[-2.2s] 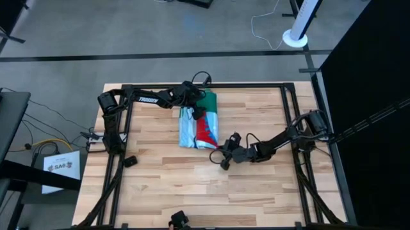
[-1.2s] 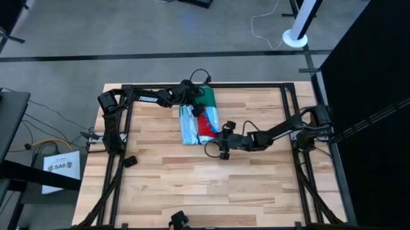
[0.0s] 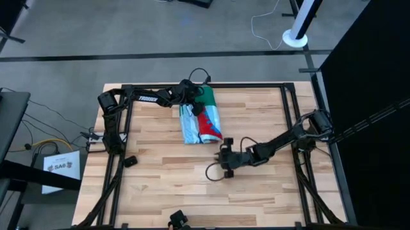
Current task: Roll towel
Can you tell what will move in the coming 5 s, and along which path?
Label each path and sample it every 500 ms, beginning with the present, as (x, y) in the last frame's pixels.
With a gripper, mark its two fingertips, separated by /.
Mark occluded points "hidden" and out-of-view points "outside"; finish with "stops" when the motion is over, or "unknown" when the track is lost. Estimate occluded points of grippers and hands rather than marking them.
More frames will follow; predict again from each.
green, blue and red towel: (200, 116) (199, 119) (199, 122) (199, 123) (201, 122) (206, 121) (214, 130) (212, 128) (211, 128) (208, 127) (207, 128)
left gripper: (201, 102)/(199, 105) (201, 105)/(199, 108) (200, 107)/(199, 109) (197, 110)/(196, 114) (198, 113)/(197, 118) (202, 114)/(201, 121) (209, 120)/(208, 127) (212, 119)/(211, 126) (214, 115)/(213, 122) stops
right gripper: (214, 153)/(214, 160) (212, 129)/(211, 138) (206, 125)/(205, 131) (202, 128)/(201, 133) (210, 123)/(209, 129) (224, 115)/(223, 123) (226, 118)/(226, 127) stops

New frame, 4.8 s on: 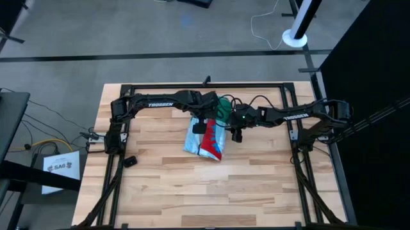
green, blue and red towel: (207, 128) (207, 128) (211, 127) (217, 130) (212, 130) (209, 131) (208, 131) (211, 131) (218, 133) (216, 134) (214, 135)
left gripper: (217, 112)/(215, 119) (216, 114)/(215, 121) (211, 115)/(209, 122) (217, 119)/(215, 127) (213, 119)/(211, 126) (207, 117)/(205, 124) (206, 119)/(204, 126) (211, 122)/(209, 129) (217, 125)/(215, 132) (215, 125)/(213, 132) (214, 126)/(212, 133)
right gripper: (225, 120)/(225, 129) (225, 120)/(225, 129) (233, 125)/(233, 135) (230, 124)/(230, 134) (227, 124)/(227, 134) (226, 126)/(226, 135) (223, 124)/(223, 134) stops

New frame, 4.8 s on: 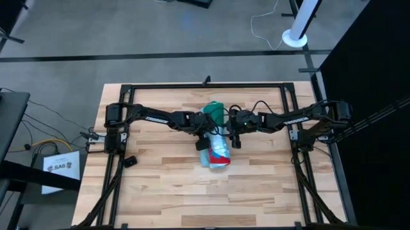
left gripper: (214, 125)/(212, 132) (213, 126)/(212, 133) (213, 127)/(211, 134) (214, 128)/(212, 135) (216, 129)/(214, 136) (214, 127)/(212, 134) (212, 115)/(211, 125) (214, 99)/(212, 113) (217, 105)/(215, 118) (224, 112)/(223, 117) (226, 114)/(225, 116)
right gripper: (222, 126)/(222, 135) (220, 125)/(220, 135) (219, 125)/(219, 134) (218, 125)/(218, 134) (217, 127)/(217, 135) (215, 130)/(215, 135) (215, 130)/(215, 135) (215, 130)/(215, 136) (214, 131)/(214, 136) (216, 132)/(216, 137) (217, 139)/(219, 149)

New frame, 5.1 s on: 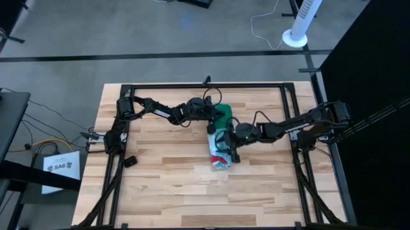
right gripper: (217, 141)/(219, 151) (212, 149)/(213, 158) (222, 152)/(223, 161) (226, 157)/(228, 163) (225, 150)/(227, 153) (223, 145)/(224, 147) (222, 146)/(222, 147) (226, 143)/(227, 144) (230, 149)/(231, 150) (234, 156)/(235, 159) (234, 157)/(235, 160)

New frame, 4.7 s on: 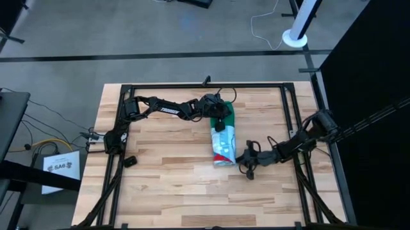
right gripper: (235, 159)/(236, 162) (233, 156)/(234, 159) (230, 153)/(231, 155) (230, 156)/(231, 158) (230, 157)/(231, 159) (227, 152)/(228, 154) (227, 157)/(229, 158) (223, 153)/(225, 154) (223, 162)/(225, 164) (231, 141)/(232, 142) (226, 146)/(227, 147)

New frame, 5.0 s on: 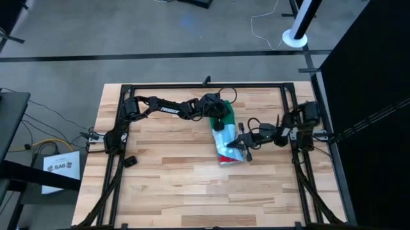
left gripper: (230, 112)/(229, 115) (230, 111)/(228, 115) (229, 111)/(228, 114) (228, 109)/(227, 112) (226, 102)/(222, 106) (224, 98)/(219, 102) (222, 96)/(216, 99) (221, 96)/(215, 98) (221, 99)/(216, 102) (222, 102)/(217, 105) (219, 103)/(217, 105)
right gripper: (226, 146)/(227, 147) (228, 154)/(229, 155) (231, 163)/(232, 164) (231, 166)/(232, 168) (223, 151)/(224, 152) (219, 146)/(219, 147) (216, 147)/(217, 149) (215, 148)/(216, 150) (216, 149)/(217, 150) (216, 150)/(217, 151) (217, 135)/(218, 136)

